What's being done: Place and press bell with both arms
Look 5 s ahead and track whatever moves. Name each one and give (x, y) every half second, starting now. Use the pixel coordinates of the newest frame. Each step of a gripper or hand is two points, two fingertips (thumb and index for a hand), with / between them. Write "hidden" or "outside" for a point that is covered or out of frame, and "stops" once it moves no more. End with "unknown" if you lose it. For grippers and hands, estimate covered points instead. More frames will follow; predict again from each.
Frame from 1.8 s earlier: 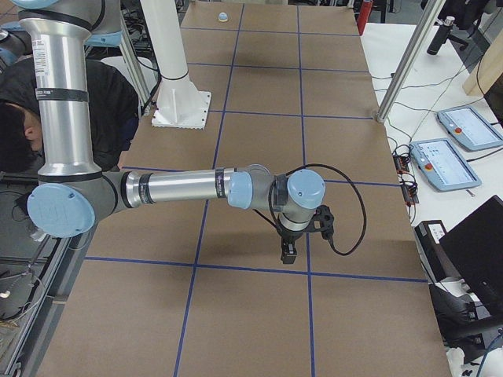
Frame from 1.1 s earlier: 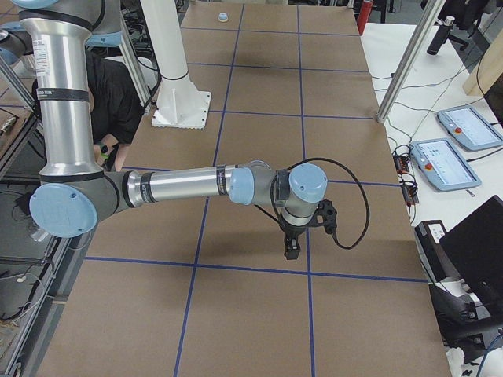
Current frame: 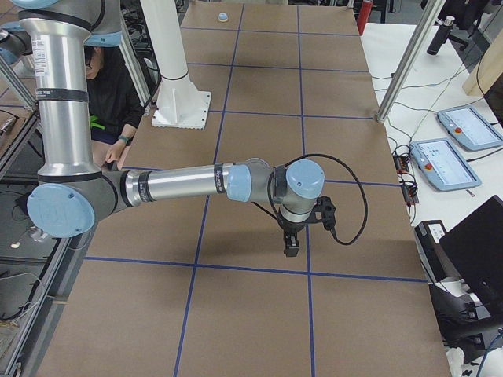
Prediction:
hand on the left: outside outside (95, 135)/(92, 146) (97, 139)/(95, 150) (100, 143)/(99, 153) (102, 146)/(101, 156) outside outside outside outside outside
hand on the right: (107, 156)/(108, 164) (108, 158)/(110, 166) (109, 159)/(111, 167) (107, 157)/(109, 165) (105, 155)/(107, 163) (103, 152)/(104, 161) (99, 148)/(99, 156) (95, 144)/(94, 150) (97, 144)/(97, 151) stops
robot's left gripper: outside outside outside/(259, 1) (238, 0)/(250, 9) outside/(238, 4) (224, 6)/(237, 9) (220, 13)/(233, 15) (215, 17)/(228, 18) stops

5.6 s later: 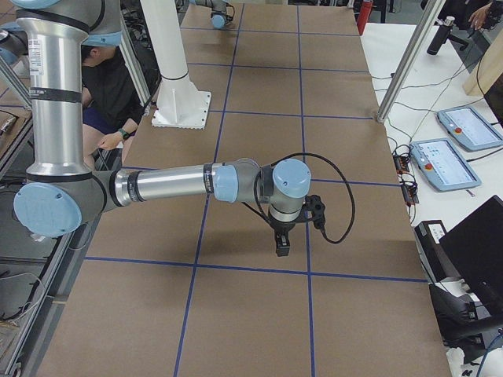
hand on the left: outside outside outside outside (93, 133)/(91, 145) (99, 136)/(97, 147) (106, 140)/(104, 149) (109, 143)/(108, 152) (110, 147)/(108, 156) stops
hand on the right: (99, 143)/(101, 149) (99, 137)/(100, 144) (98, 131)/(99, 138) (97, 125)/(98, 133) (96, 118)/(97, 129) (99, 121)/(100, 132) (102, 125)/(104, 136) (104, 127)/(106, 138) stops
robot's left gripper: (216, 14)/(228, 16) (216, 14)/(228, 16) (217, 14)/(226, 16) (218, 14)/(226, 15) (217, 5)/(226, 6) outside/(222, 1) (210, 3)/(219, 6) (225, 15)/(234, 19) (259, 19)/(267, 24) (284, 29)/(290, 36) (298, 64)/(301, 70)

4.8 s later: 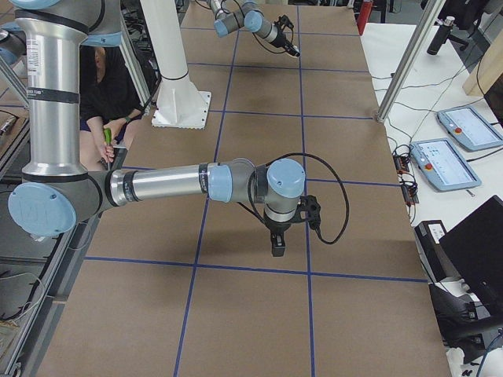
small blue and white bell: (295, 51) (300, 73) (305, 95) (303, 105) (299, 112) (298, 113) stops
hand on the left: (111, 152)/(108, 162) (110, 147)/(108, 156) (109, 142)/(107, 150) stops
robot's left gripper: (293, 48)/(297, 54) (303, 82)/(304, 89) (308, 95)/(307, 103) (308, 103)/(307, 111) (303, 108)/(302, 116) (302, 110)/(300, 117) (302, 110)/(300, 118) (302, 109)/(299, 118) (305, 103)/(302, 115) (323, 85)/(321, 98) (333, 62)/(329, 75)
robot's right gripper: (272, 224)/(275, 252) (271, 231)/(273, 259) (271, 231)/(272, 259) (272, 230)/(274, 257) (272, 229)/(274, 257) (272, 229)/(274, 256) (272, 228)/(274, 256) (273, 228)/(275, 255) (275, 226)/(277, 254) (287, 216)/(291, 243) (303, 191)/(307, 216)

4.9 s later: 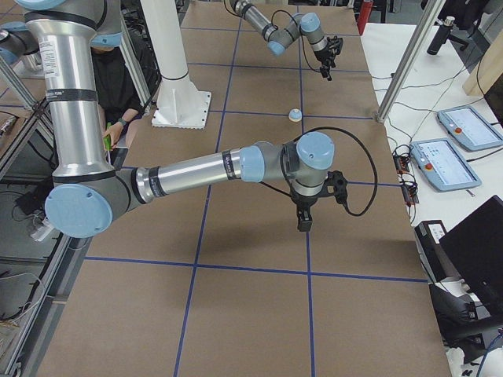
robot's left gripper: (333, 66)/(329, 79) (333, 45)/(329, 56) (331, 22)/(327, 33) (321, 14)/(316, 24) (316, 13)/(311, 23) stops
robot's right gripper: (298, 200)/(302, 226) (313, 150)/(315, 170) (306, 123)/(306, 139) (309, 104)/(306, 117) (306, 101)/(303, 110) (299, 105)/(299, 105) (298, 108)/(298, 108) (297, 112)/(297, 112) (297, 113)/(297, 113) (297, 113)/(297, 113) (303, 103)/(303, 103)

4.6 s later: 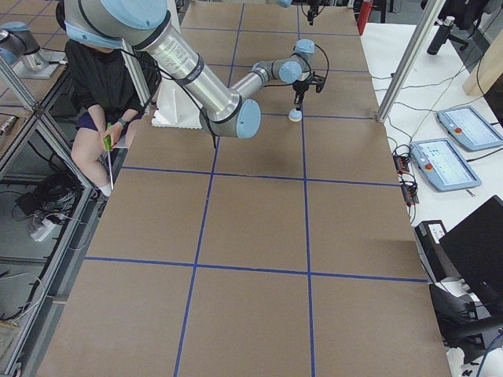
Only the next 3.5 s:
hand on the left: (108, 142)/(107, 150) (108, 142)/(107, 150) (108, 142)/(107, 150) (108, 142)/(107, 150) (108, 142)/(106, 150) (108, 138)/(107, 147) (109, 128)/(110, 139) (110, 118)/(113, 132)
hand on the right: (105, 135)/(108, 145) (105, 135)/(108, 145) (104, 135)/(108, 145) (104, 135)/(107, 145) (103, 135)/(106, 145) (103, 133)/(106, 143) (104, 127)/(106, 136) (105, 121)/(107, 129)
robot's left gripper: (315, 13)/(310, 23) (315, 11)/(310, 22) outside/(305, 6) outside outside outside outside outside
robot's right gripper: (298, 111)/(298, 111) (305, 101)/(305, 103) (310, 117)/(309, 129) (304, 163)/(308, 183) (282, 221)/(288, 246) (263, 243)/(266, 271) (262, 245)/(265, 273) (265, 241)/(267, 269)

